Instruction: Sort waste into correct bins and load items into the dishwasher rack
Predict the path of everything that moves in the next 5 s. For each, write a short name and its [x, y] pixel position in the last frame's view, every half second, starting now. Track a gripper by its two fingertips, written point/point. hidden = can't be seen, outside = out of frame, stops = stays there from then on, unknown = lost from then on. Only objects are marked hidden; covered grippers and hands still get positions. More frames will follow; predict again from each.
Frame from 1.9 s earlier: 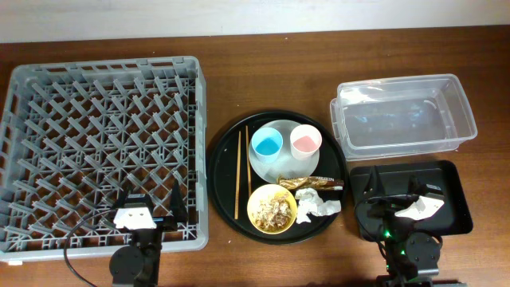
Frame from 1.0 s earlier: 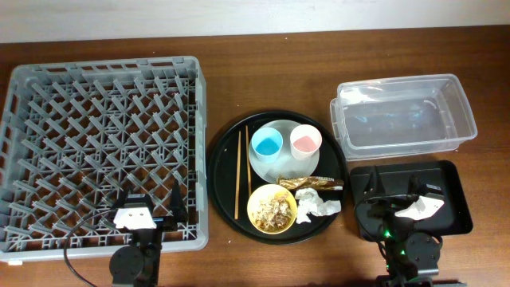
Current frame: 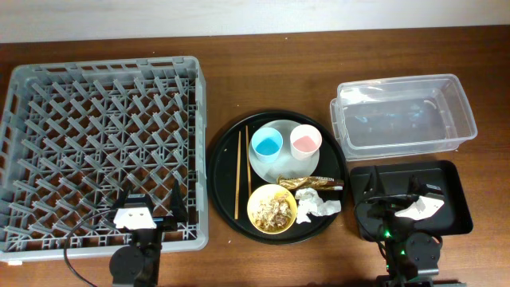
wooden chopstick: [237, 175] [237, 175] [237, 175] [237, 175] [237, 175] [237, 175] [237, 175] [237, 175] [237, 176] [228, 171] [207, 157]
robot's left gripper: [133, 184]/[175, 181] [129, 179]/[174, 180] [146, 133]/[193, 143] [227, 157]/[229, 157] [232, 172]/[240, 173] [236, 172]/[243, 173] [240, 175]/[247, 176] [235, 172]/[242, 173] [238, 174]/[239, 174] [239, 150]/[239, 150] [183, 133]/[183, 133]

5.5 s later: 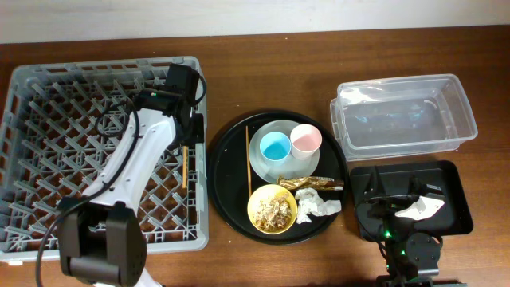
wooden chopstick: [186, 143] [187, 154] stops
wooden chopstick: [249, 168] [249, 168] [249, 168] [249, 168] [249, 168] [249, 168] [228, 161] [203, 151] [189, 145] stops
robot's left gripper: [183, 138]/[187, 138] [177, 136]/[196, 135] [230, 155]/[243, 155] [241, 178]/[250, 177] [242, 173]/[250, 173] [243, 177]/[251, 176] [247, 173]/[247, 173] [202, 144]/[202, 144] [191, 148]/[191, 148] [180, 146]/[191, 145] [164, 131]/[193, 122]
robot's right gripper: [376, 168]/[412, 177] [376, 168]/[412, 177] [376, 168]/[412, 177] [376, 168]/[412, 177] [376, 168]/[412, 177] [376, 168]/[412, 177] [376, 168]/[412, 177] [376, 168]/[412, 177] [365, 170]/[400, 174] [372, 161]/[416, 161] [311, 143]/[336, 133]

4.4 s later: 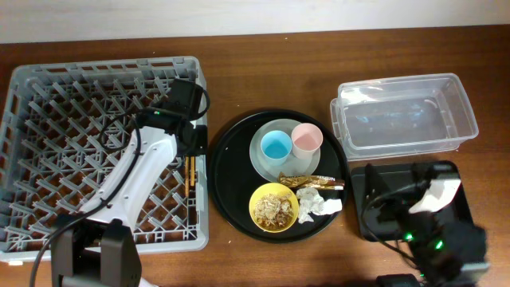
blue cup: [277, 147] [277, 147] hidden hidden hidden [230, 114] [217, 114] [209, 114] [190, 105] [165, 83] [171, 83]
robot's left gripper: [185, 146]/[193, 146] [173, 134]/[189, 129] [159, 142]/[189, 132] [158, 144]/[188, 135] [159, 143]/[192, 133] [177, 115]/[186, 119] [202, 114]/[203, 131] [203, 116]/[202, 129] [188, 114]/[195, 123] [136, 88]/[159, 82] [159, 95]/[181, 89]
robot's right gripper: [370, 165]/[412, 165] [337, 136]/[364, 128] [262, 158]/[280, 146] [260, 157]/[268, 152] [249, 136]/[249, 136] [240, 101]/[240, 101] [225, 111]/[225, 111] [217, 115]/[217, 115] [250, 88]/[251, 82] [314, 89]/[321, 88] [326, 94]/[335, 92]

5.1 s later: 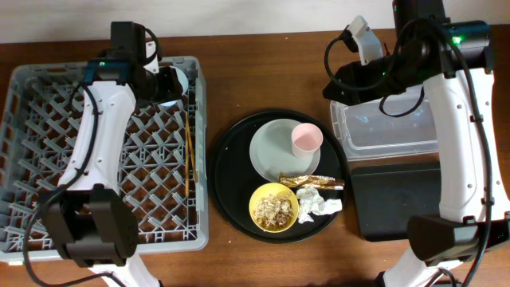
blue cup: [172, 85] [178, 96] [179, 99] [179, 100] [179, 100] [179, 100] [179, 100] [179, 100] [179, 100] hidden hidden
pink cup: [307, 140] [307, 140] [307, 140] hidden hidden hidden hidden [288, 67] [257, 81] [244, 84] [243, 84]
robot's left gripper: [159, 95]/[181, 90] [156, 102]/[191, 93] [133, 80]/[174, 69] [110, 97]/[159, 84] [110, 100]/[159, 88] [110, 101]/[159, 89] [111, 102]/[159, 89] [183, 85]/[215, 98] [217, 74]/[234, 103] [240, 87]/[252, 115] [239, 91]/[249, 110]
robot's right gripper: [326, 94]/[335, 92] [326, 98]/[341, 95] [312, 125]/[332, 118] [289, 155]/[299, 150] [292, 142]/[302, 137] [291, 134]/[299, 130] [292, 137]/[292, 137] [305, 61]/[305, 61] [278, 83]/[278, 83] [268, 87]/[268, 87] [267, 85]/[267, 85]

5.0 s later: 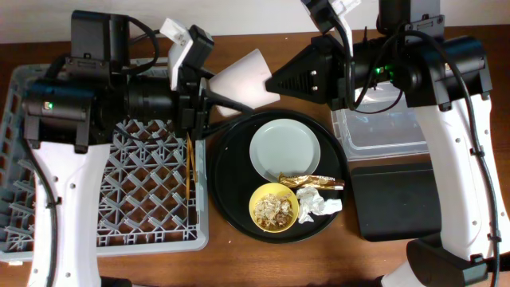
pink cup: [243, 84] [187, 88] [159, 102] [173, 130] [178, 139] stops
crumpled white napkin: [318, 204] [318, 204] [318, 204] [318, 204] [318, 204] [318, 204] [318, 204] hidden hidden [373, 123] [366, 132]
robot's left gripper: [239, 91]/[249, 110] [175, 86]/[193, 92] [150, 126]/[176, 121] [158, 136]/[187, 131] [145, 132]/[184, 124] [119, 123]/[166, 113] stops
robot's right gripper: [267, 85]/[267, 85] [283, 84]/[291, 72] [325, 100]/[350, 93] [328, 100]/[353, 93] [346, 101]/[377, 96] [323, 176]/[355, 170] [310, 210]/[341, 208] [308, 200]/[330, 200] [323, 170]/[323, 170] [381, 119]/[385, 120] [362, 100]/[401, 111]

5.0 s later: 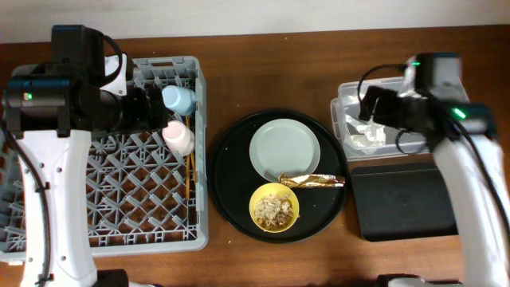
gold foil wrapper: [312, 181] [312, 181] [312, 181] [312, 180] [313, 180] [317, 188] stops
robot's right gripper: [362, 100]/[401, 111] [339, 161]/[345, 164] [284, 169]/[305, 183] [295, 174]/[305, 182] [309, 167]/[321, 174] [309, 180]/[313, 182] [315, 189]/[326, 195] [315, 189]/[326, 195] [309, 185]/[326, 194] [323, 197]/[324, 197] [303, 186]/[324, 195]

